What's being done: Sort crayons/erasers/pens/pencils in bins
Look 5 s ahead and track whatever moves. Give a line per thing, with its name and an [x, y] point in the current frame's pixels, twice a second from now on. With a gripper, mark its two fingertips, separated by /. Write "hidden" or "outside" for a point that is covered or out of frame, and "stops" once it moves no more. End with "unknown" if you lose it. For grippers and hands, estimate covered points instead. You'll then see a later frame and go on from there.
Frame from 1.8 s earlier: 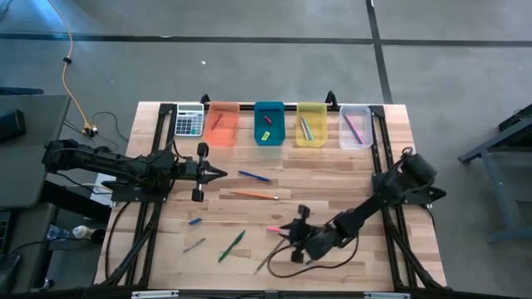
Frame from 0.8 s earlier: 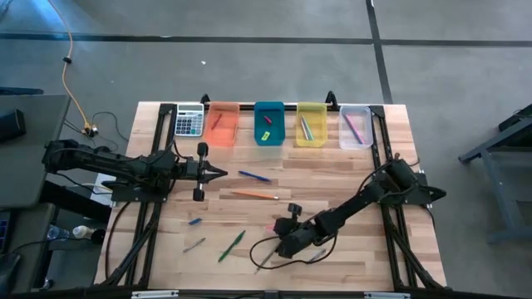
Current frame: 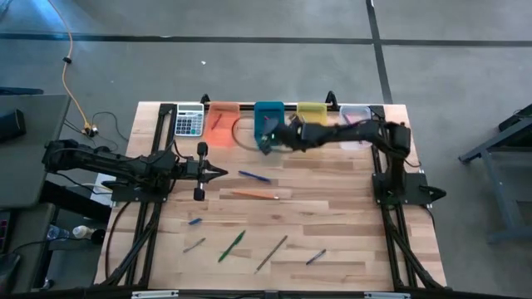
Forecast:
robot's left gripper: [228, 173]/[228, 173] [228, 172]/[228, 172] [228, 173]/[228, 173] [228, 173]/[228, 173] [227, 178]/[227, 178] [224, 192]/[224, 192] [212, 224]/[212, 224] [190, 245]/[191, 248] [193, 243]/[195, 251] stops
robot's right gripper: [270, 131]/[270, 131] [277, 123]/[277, 123] [276, 127]/[276, 126] [275, 127]/[277, 125] [271, 132]/[271, 132] [288, 157]/[289, 156] [289, 167]/[289, 167] [289, 178]/[289, 178] [290, 184]/[290, 184] stops

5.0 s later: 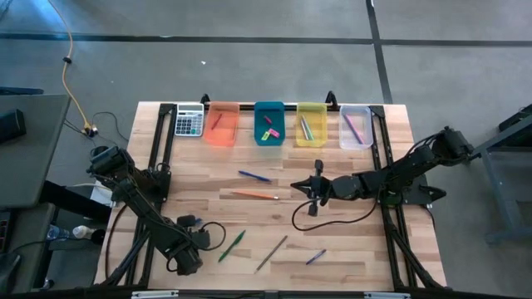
robot's left gripper: [195, 247]/[195, 248] [207, 234]/[207, 234] [229, 184]/[229, 185] [230, 134]/[231, 135] [223, 115]/[223, 116] [222, 117]/[222, 117] [221, 109]/[224, 113] [228, 127]/[228, 128] [229, 162]/[229, 162] stops
robot's right gripper: [290, 185]/[290, 185] [290, 185]/[290, 185] [290, 185]/[290, 185] [290, 185]/[290, 185] [290, 185]/[290, 185] [290, 185]/[290, 185] [290, 185]/[290, 185] [290, 186]/[290, 186] [282, 194]/[282, 194] [260, 213]/[260, 210] [267, 201]/[268, 195]

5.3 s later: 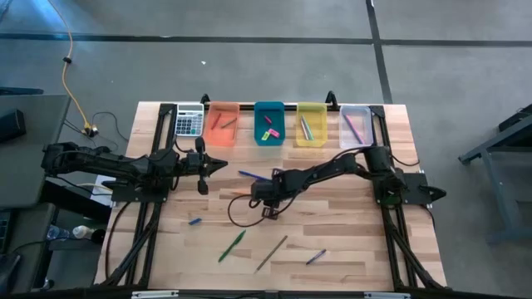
orange mechanical pencil: [255, 195] hidden hidden hidden [355, 130] [352, 125] hidden hidden hidden [352, 130] [352, 130]
robot's left gripper: [228, 163]/[228, 164] [228, 163]/[228, 163] [228, 163]/[228, 164] [228, 163]/[228, 163] [228, 164]/[228, 165] [228, 164]/[228, 164] [228, 164]/[228, 164] [228, 164]/[228, 164] [228, 165]/[228, 166] [228, 175]/[228, 176] [224, 197]/[224, 198]
robot's right gripper: [268, 200]/[270, 194] [270, 197]/[270, 196] [280, 189]/[281, 189] [325, 157]/[326, 157] [364, 142]/[365, 142] [362, 134]/[362, 134] [360, 136]/[361, 135] [359, 138]/[363, 136] [350, 133]/[353, 131] [308, 160]/[308, 160] [300, 181]/[300, 181]

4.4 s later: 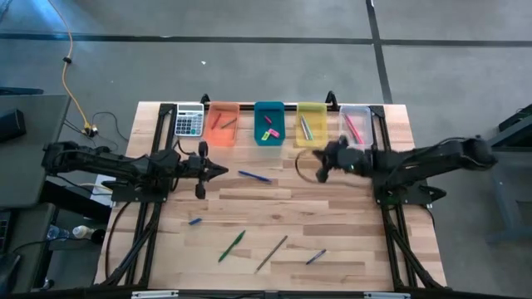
green pen: [232, 246] [232, 246] [232, 246] [232, 246] [230, 246] [225, 243] [227, 235] [239, 227] [249, 216] [254, 211] [253, 210]
robot's left gripper: [228, 171]/[228, 171] [225, 193]/[225, 193] [223, 224]/[223, 225] [228, 240]/[229, 248] [228, 242]/[230, 250] [221, 240]/[221, 241] [222, 230]/[222, 231] [241, 229]/[241, 229] [252, 217]/[252, 218] [254, 212]/[254, 213] [254, 212]/[254, 213]
robot's right gripper: [313, 152]/[313, 152] [301, 179]/[301, 179] [301, 187]/[301, 187] [303, 190]/[303, 190] [304, 194]/[304, 194] [305, 194]/[305, 194] [306, 194]/[306, 194] [295, 202]/[295, 202] [271, 207]/[271, 203] [256, 214]/[258, 201] [254, 208]/[255, 201]

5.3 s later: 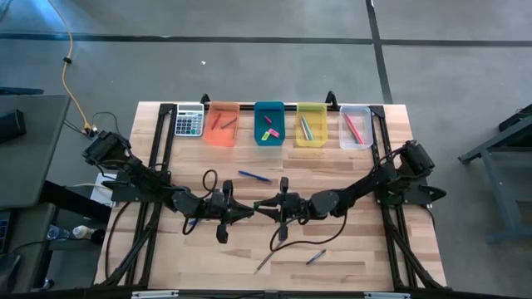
green pen: [253, 210] [264, 180] [276, 150] [288, 135] [299, 130] [310, 125] stops
robot's left gripper: [254, 212]/[254, 213] [254, 208]/[253, 215] [244, 189]/[245, 201] [240, 190]/[241, 193] [238, 185]/[238, 185] [240, 182]/[240, 182] [240, 183]/[240, 183] [239, 184]/[240, 184] [233, 194]/[233, 194] [234, 200]/[234, 200] [234, 200]/[234, 200]
robot's right gripper: [254, 206]/[254, 204] [254, 204]/[254, 201] [263, 166]/[264, 163] [297, 108]/[299, 107] [307, 111]/[309, 110] [312, 116]/[314, 115] [311, 114]/[316, 111] [302, 121]/[303, 120] [299, 177]/[299, 177] [309, 217]/[309, 217] [316, 252]/[316, 243]

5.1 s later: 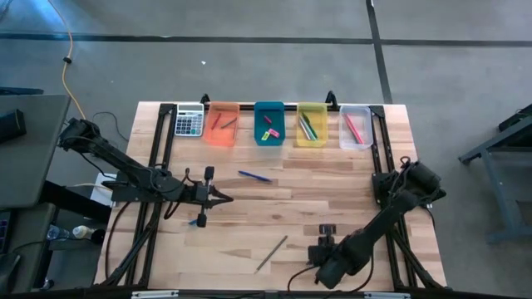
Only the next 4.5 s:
dark blue crayon: hidden hidden hidden [301, 247] [255, 226] [247, 209] [244, 202] [244, 202] [240, 185] [231, 145]
robot's left gripper: [233, 201]/[233, 201] [233, 201]/[233, 201] [234, 197]/[234, 197] [233, 185]/[233, 185] [223, 187]/[222, 189] [230, 195]/[227, 205] [245, 199]/[244, 210] [246, 200]/[245, 203] [244, 190]/[244, 191] [232, 143]/[232, 144]
robot's right gripper: [318, 256]/[318, 247] [320, 258]/[319, 251] [320, 254]/[320, 250] [308, 247]/[308, 246] [257, 227]/[257, 226] [244, 203]/[244, 202] [244, 205]/[244, 204] [244, 205]/[244, 204] [248, 201]/[251, 191] [263, 208]/[265, 201]

